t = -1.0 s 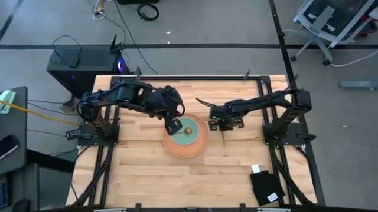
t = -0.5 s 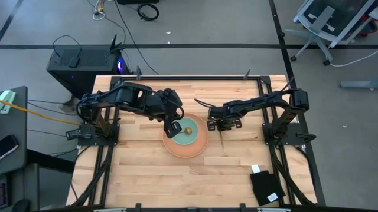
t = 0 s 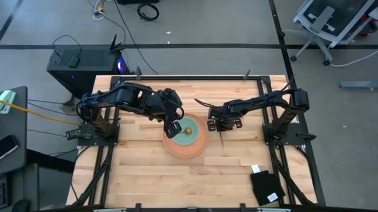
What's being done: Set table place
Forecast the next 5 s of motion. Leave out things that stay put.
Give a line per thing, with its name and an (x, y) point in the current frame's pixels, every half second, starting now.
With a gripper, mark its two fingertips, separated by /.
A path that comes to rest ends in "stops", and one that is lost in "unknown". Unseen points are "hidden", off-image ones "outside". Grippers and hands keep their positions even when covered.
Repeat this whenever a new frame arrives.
robot's left gripper: (179, 116)/(180, 117) (173, 110)/(173, 110) (156, 106)/(156, 106) (153, 109)/(153, 109) (138, 109)/(138, 109) (133, 113)/(133, 114) (141, 118)/(141, 119) (147, 123)/(147, 123) stops
robot's right gripper: (219, 132)/(222, 132) (222, 114)/(222, 114) (229, 111)/(229, 111) (237, 117)/(237, 117) (231, 120)/(231, 120) (231, 118)/(231, 118) (232, 120)/(232, 120) (233, 123)/(233, 123) (233, 123)/(232, 122) (236, 122)/(236, 121) (247, 121)/(247, 120)

